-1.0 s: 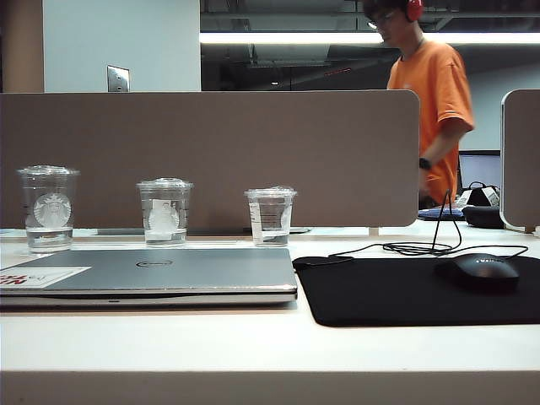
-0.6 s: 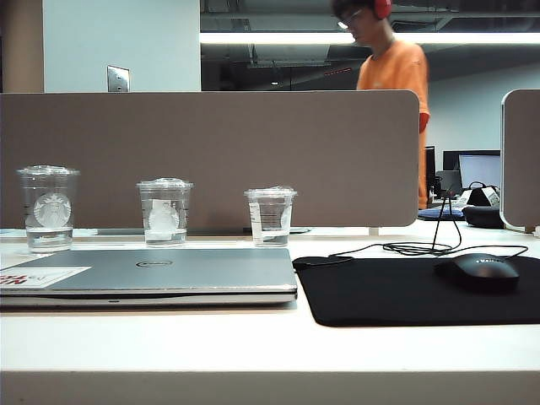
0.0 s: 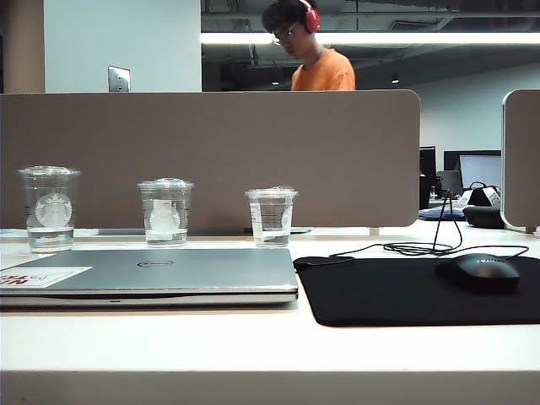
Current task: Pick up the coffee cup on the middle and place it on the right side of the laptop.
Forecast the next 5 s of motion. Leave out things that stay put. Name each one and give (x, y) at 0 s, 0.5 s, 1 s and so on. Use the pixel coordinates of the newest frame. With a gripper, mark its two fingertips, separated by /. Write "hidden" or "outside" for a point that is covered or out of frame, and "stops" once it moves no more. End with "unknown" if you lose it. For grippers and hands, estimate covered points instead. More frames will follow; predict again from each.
clear plastic lidded coffee cup: (165, 212) (165, 212) (165, 212) (165, 212) (165, 212) (168, 206) (178, 185) (241, 85) (337, 119) (365, 206) (359, 223)
robot's left gripper: outside (19, 29)/(76, 23) (93, 149)/(142, 147) (132, 201)/(174, 201) (148, 211)/(188, 211) (156, 212)/(188, 211) (168, 192)/(198, 190) (222, 85)/(248, 72) (325, 126)/(366, 107) (352, 218)/(404, 212) (332, 232)/(396, 228)
robot's right gripper: outside outside outside (422, 38)/(422, 38) (421, 48)/(421, 48) (421, 49)/(421, 49) (421, 53)/(421, 53) (429, 22)/(429, 22) outside outside outside

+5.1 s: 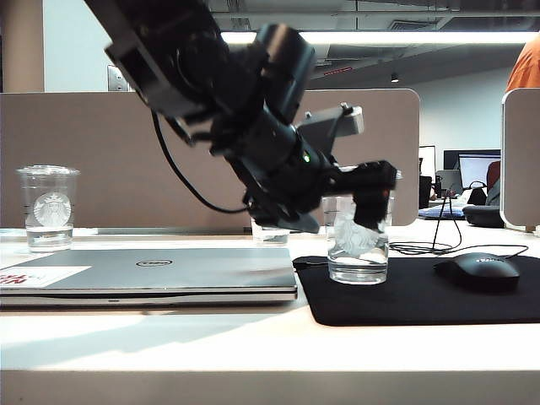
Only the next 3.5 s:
robot's left gripper: (327, 229)/(391, 226) (274, 164)/(307, 162) outside (7, 33)/(8, 33) outside outside outside outside

